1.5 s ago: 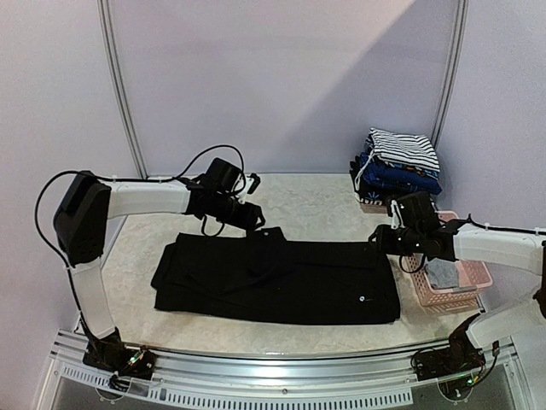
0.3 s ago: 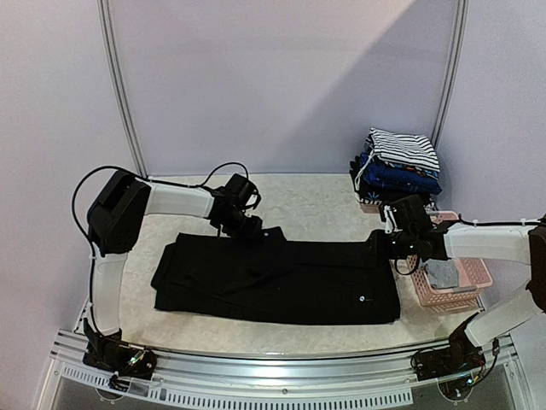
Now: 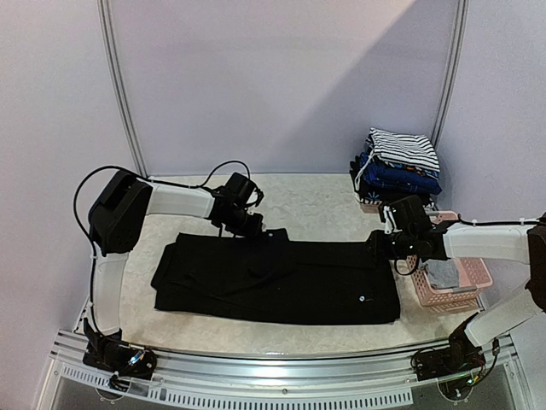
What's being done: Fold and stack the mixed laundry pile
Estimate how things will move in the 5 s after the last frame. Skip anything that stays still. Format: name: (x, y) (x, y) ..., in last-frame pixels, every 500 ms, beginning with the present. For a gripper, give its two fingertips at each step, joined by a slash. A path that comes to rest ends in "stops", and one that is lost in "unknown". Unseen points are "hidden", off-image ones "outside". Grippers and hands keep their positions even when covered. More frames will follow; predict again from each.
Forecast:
robot's left gripper: (255, 231)/(260, 232) (272, 221)/(272, 221) (325, 255)/(325, 255) (337, 284)/(346, 290) (305, 265)/(316, 274) (237, 253)/(249, 257) (216, 251)/(227, 253) (205, 254)/(215, 256) (199, 256)/(208, 256) (203, 260)/(211, 261) (207, 260)/(215, 260)
robot's right gripper: (364, 247)/(374, 248) (364, 242)/(375, 244) (369, 236)/(381, 239) (368, 250)/(380, 254) (345, 267)/(357, 271) (334, 272)/(346, 276) (332, 269)/(340, 272) (334, 266)/(335, 266) (336, 236)/(337, 236) (350, 225)/(350, 225) (357, 224)/(358, 224)

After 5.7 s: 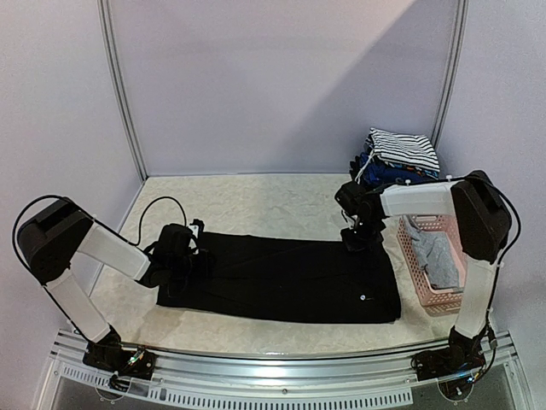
black garment: (280, 278) (280, 278) (280, 277) (280, 277) (281, 273) (276, 276) (267, 284) (266, 285) (266, 285) (270, 284) (276, 281)
robot's left gripper: (208, 259)/(216, 259) (202, 252)/(210, 252) (215, 250)/(223, 252) (228, 267)/(236, 269) (229, 267)/(237, 268) (227, 249)/(235, 250) (230, 225)/(237, 226) (204, 227)/(216, 228) (190, 261)/(202, 261) (203, 257)/(209, 257) (224, 241)/(227, 241)
robot's right gripper: (355, 250)/(358, 249) (349, 239)/(364, 235) (327, 238)/(340, 235) (319, 263)/(329, 259) (319, 260)/(329, 256) (313, 266)/(324, 264) (285, 290)/(297, 289) (281, 279)/(296, 275) (279, 241)/(296, 238) (290, 254)/(300, 252) (300, 262)/(305, 262)

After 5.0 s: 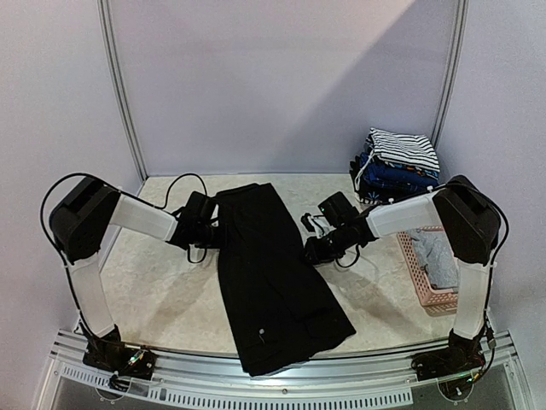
black garment: (276, 281) (272, 272) (271, 272) (271, 272) (271, 272) (271, 272) (271, 272) (271, 272) (271, 272) (272, 271) (273, 261)
robot's left gripper: (226, 239)/(229, 239) (247, 221)/(250, 221) (224, 218)/(231, 219) (215, 239)/(224, 242) (217, 263)/(230, 273) (220, 302)/(234, 316) (207, 330)/(221, 342) (203, 334)/(217, 344) (216, 337)/(220, 340) (222, 332)/(222, 332) (225, 310)/(225, 310)
robot's right gripper: (301, 263)/(306, 262) (307, 266)/(310, 266) (312, 261)/(317, 261) (322, 258)/(330, 258) (317, 271)/(330, 267) (325, 310)/(337, 306) (324, 339)/(336, 338) (314, 345)/(324, 345) (319, 347)/(320, 347) (324, 338)/(324, 338) (320, 311)/(321, 311)

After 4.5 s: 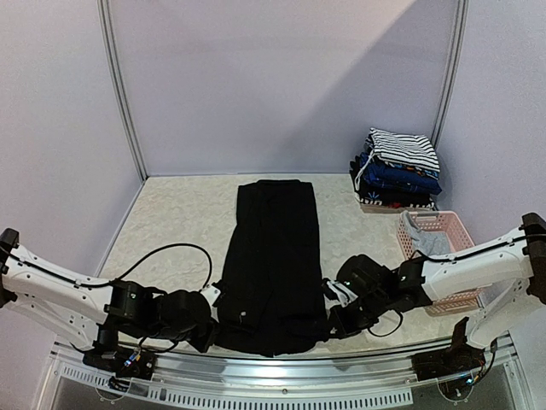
black garment: (272, 271) (273, 261) (274, 250) (274, 242) (275, 237) (276, 231) (276, 226) stops
robot's left gripper: (222, 331)/(222, 331) (225, 308)/(225, 308) (221, 285)/(221, 285) (223, 266)/(223, 266) (230, 235)/(230, 235) (231, 227)/(231, 227) (238, 228)/(238, 228) (238, 230)/(241, 231) (224, 208)/(246, 211) (247, 215)/(262, 220) (265, 231)/(276, 236)
robot's right gripper: (324, 337)/(324, 337) (320, 309)/(321, 309) (318, 285)/(318, 285) (320, 267)/(321, 267) (321, 236)/(321, 236) (316, 221)/(316, 221) (315, 224)/(315, 224) (312, 226)/(314, 226) (300, 218)/(321, 216) (308, 214)/(323, 213) (293, 242)/(300, 241)

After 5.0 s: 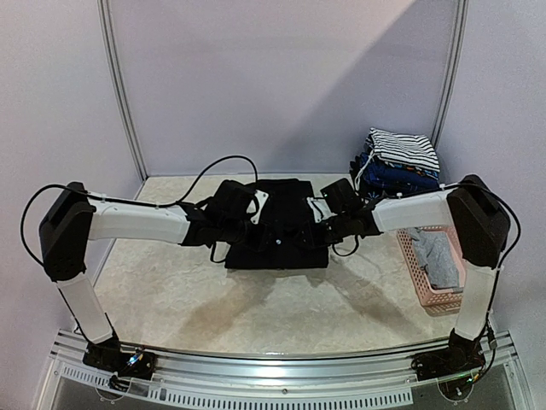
robot's left gripper: (264, 231)/(276, 236) (262, 242)/(273, 247) (269, 243)/(278, 248) (276, 238)/(285, 243) (277, 246)/(285, 251) (276, 261)/(283, 264) (267, 244)/(276, 248) (250, 256)/(258, 260) (240, 268)/(248, 271) (230, 261)/(240, 266) (236, 252)/(249, 262)
robot's right gripper: (294, 242)/(301, 242) (285, 220)/(292, 220) (294, 214)/(303, 215) (302, 215)/(310, 217) (289, 242)/(295, 244) (294, 257)/(300, 258) (295, 254)/(302, 255) (294, 270)/(301, 270) (299, 276)/(307, 275) (297, 257)/(305, 257) (273, 243)/(280, 243)

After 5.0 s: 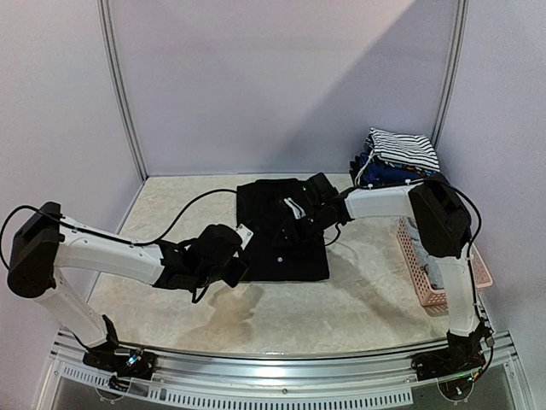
black garment: (278, 231) (278, 230) (278, 231) (278, 231) (278, 231) (278, 232) (277, 233) (275, 242) (276, 258) (279, 276) (282, 283)
robot's left gripper: (236, 251)/(249, 262) (246, 243)/(261, 264) (257, 245)/(268, 270) (273, 261)/(277, 286) (282, 270)/(283, 290) (280, 267)/(280, 281) (280, 273)/(280, 273) (276, 288)/(276, 288) (272, 305)/(272, 306) (276, 321)/(276, 322) (277, 316)/(277, 317)
robot's right gripper: (274, 245)/(281, 245) (275, 248)/(282, 248) (308, 227)/(321, 225) (333, 231)/(356, 230) (339, 236)/(363, 235) (342, 235)/(365, 234) (340, 237)/(363, 236) (335, 235)/(356, 234) (329, 241)/(345, 241) (297, 258)/(304, 255) (284, 293)/(285, 292)

